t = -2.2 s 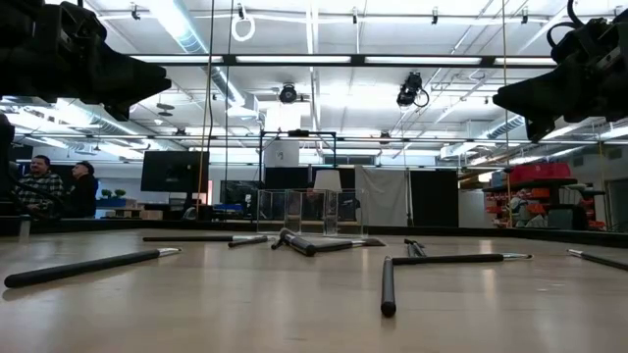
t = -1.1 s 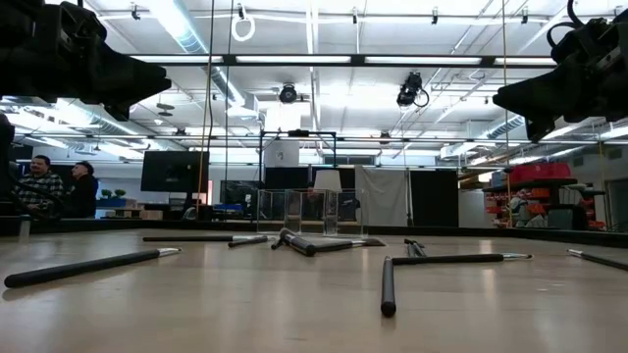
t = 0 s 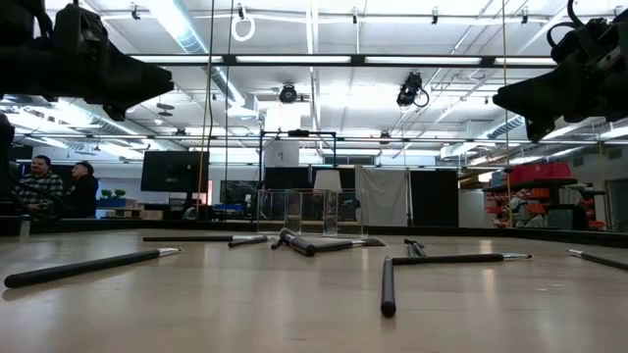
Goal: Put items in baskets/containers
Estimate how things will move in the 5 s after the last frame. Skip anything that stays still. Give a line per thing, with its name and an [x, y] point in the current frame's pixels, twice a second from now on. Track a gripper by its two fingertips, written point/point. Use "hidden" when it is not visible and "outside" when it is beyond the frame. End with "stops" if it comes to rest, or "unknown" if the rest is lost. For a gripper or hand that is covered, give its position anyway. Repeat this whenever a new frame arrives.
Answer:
thin black makeup brush: [204, 238] [204, 238] [204, 238] [204, 238] [204, 238] [204, 238] [217, 232] [236, 222] [257, 205] [272, 189] [272, 186]
thin black makeup brush: [253, 240] [253, 240] [253, 240] [253, 240] [252, 240] [250, 240] [234, 240] [210, 240] [202, 240] stops
robot's left gripper: [174, 87]/[172, 78] [188, 135]/[189, 129] [200, 166]/[203, 163] [208, 191]/[211, 190] [213, 225]/[215, 226] [207, 239]/[209, 242] [206, 243]/[206, 243] [228, 224]/[228, 224] [261, 201]/[261, 201] [275, 188]/[275, 188] [278, 180]/[279, 180]
robot's right gripper: [498, 94]/[493, 100] [498, 94]/[493, 100] [498, 94]/[493, 100] [498, 94]/[493, 100] [498, 94]/[493, 100] [498, 94]/[493, 100] [500, 50]/[495, 57] [484, 67]/[480, 74] [409, 104]/[406, 116] [320, 164]/[319, 162] [312, 175]/[310, 171]

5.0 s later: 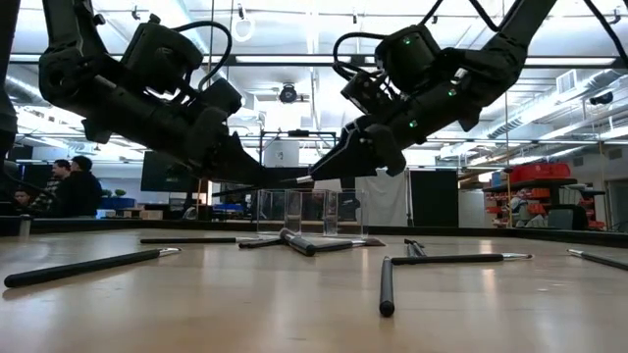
thin black makeup brush: [272, 186] [274, 182] [276, 177] [279, 173] [289, 181] [299, 189] [342, 159] [375, 141] [365, 175] [362, 191] [362, 193]
robot's left gripper: [278, 182]/[278, 182] [285, 173]/[285, 172] [288, 169]/[288, 169] [288, 169]/[288, 169] [288, 169]/[288, 169] [285, 176]/[286, 174] [282, 178]/[285, 176] [278, 186]/[281, 185] [268, 203]/[270, 203] [250, 224]/[253, 224] [233, 196]/[235, 198]
robot's right gripper: [312, 176]/[310, 171] [310, 170]/[308, 168] [309, 165]/[307, 164] [309, 163]/[307, 163] [309, 167]/[309, 166] [320, 185]/[320, 185] [379, 125]/[378, 124] [391, 121]/[389, 120] [377, 170]/[374, 168] [369, 160]/[362, 152] [368, 106]/[363, 97]

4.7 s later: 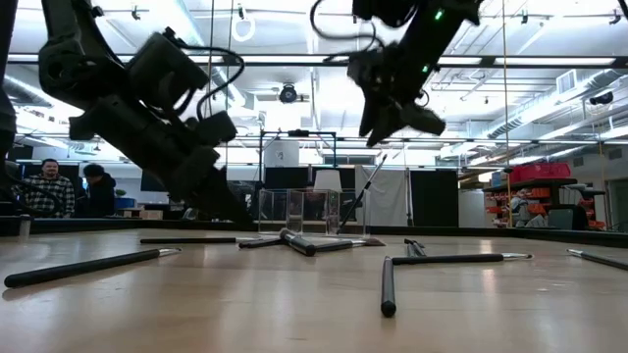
thin black makeup brush: [202, 240] [202, 240] [202, 240] [205, 241] [207, 241] [209, 241] [211, 238] [216, 227] [222, 216] [225, 209] [226, 209]
robot's left gripper: [248, 220]/[251, 221] [209, 201]/[209, 205] [201, 194]/[201, 193] [203, 218]/[203, 219] [218, 254]/[221, 257] [220, 257]/[220, 258] [229, 246]/[230, 246] [244, 226]/[244, 226] [252, 209]/[252, 209] stops
robot's right gripper: [368, 143]/[361, 134] [361, 96]/[357, 93] [341, 85]/[341, 87] [338, 73]/[338, 76] [338, 77]/[338, 81] [341, 73]/[337, 77] [278, 165]/[277, 163] [267, 209]/[266, 204] stops

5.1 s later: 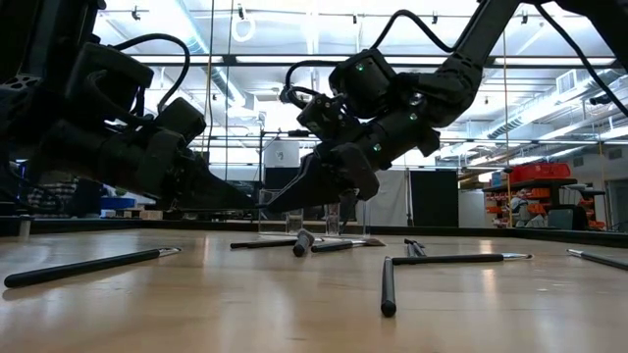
thin black makeup brush: [226, 209] [266, 216] [338, 86] [337, 137] [334, 173] [327, 185] [320, 197] stops
robot's left gripper: [253, 208]/[253, 207] [252, 208]/[254, 206] [251, 207]/[254, 206] [248, 214]/[251, 213] [241, 229]/[244, 228] [241, 230]/[244, 229] [274, 211]/[276, 205] [254, 220]/[256, 216] [218, 199]/[213, 188] [186, 224]/[181, 214] [183, 237]/[176, 229]
robot's right gripper: [271, 211]/[270, 210] [297, 211]/[296, 211] [357, 82]/[356, 81] [356, 139]/[354, 137] [338, 154]/[336, 152] [339, 154]/[332, 147] [370, 109]/[368, 102] [393, 106]/[392, 102] [358, 88]/[355, 87] [348, 91]/[346, 90] [346, 94]/[345, 93]

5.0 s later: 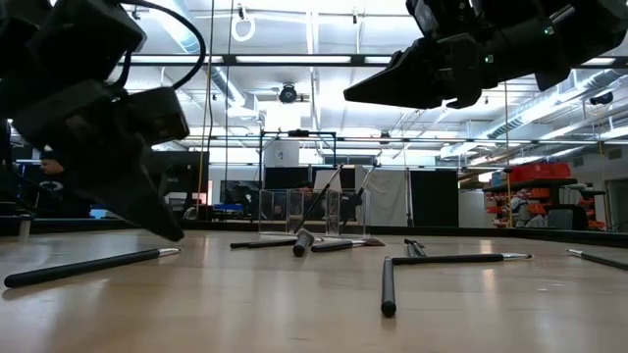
black small-tipped makeup brush: [93, 266] [93, 266] [93, 266] [93, 266] [93, 266] [93, 266] [93, 266] [91, 265] [89, 261] [127, 251] [183, 243]
robot's left gripper: [183, 237]/[176, 229] [186, 251]/[181, 244] [187, 251]/[183, 244] [185, 249]/[181, 244] [197, 218]/[196, 214] [199, 213]/[205, 214] [201, 201]/[208, 204] [201, 201]/[208, 204] [200, 206]/[207, 208] [201, 219]/[206, 219] [202, 221]/[206, 220]
robot's right gripper: [346, 94]/[345, 93] [346, 94]/[344, 94] [346, 94]/[344, 94] [349, 85]/[346, 85] [295, 106]/[285, 107] [181, 187]/[167, 174] [170, 222]/[154, 211] [169, 257]/[156, 245] [187, 276]/[186, 275] [215, 268]/[214, 267] [248, 254]/[248, 254]

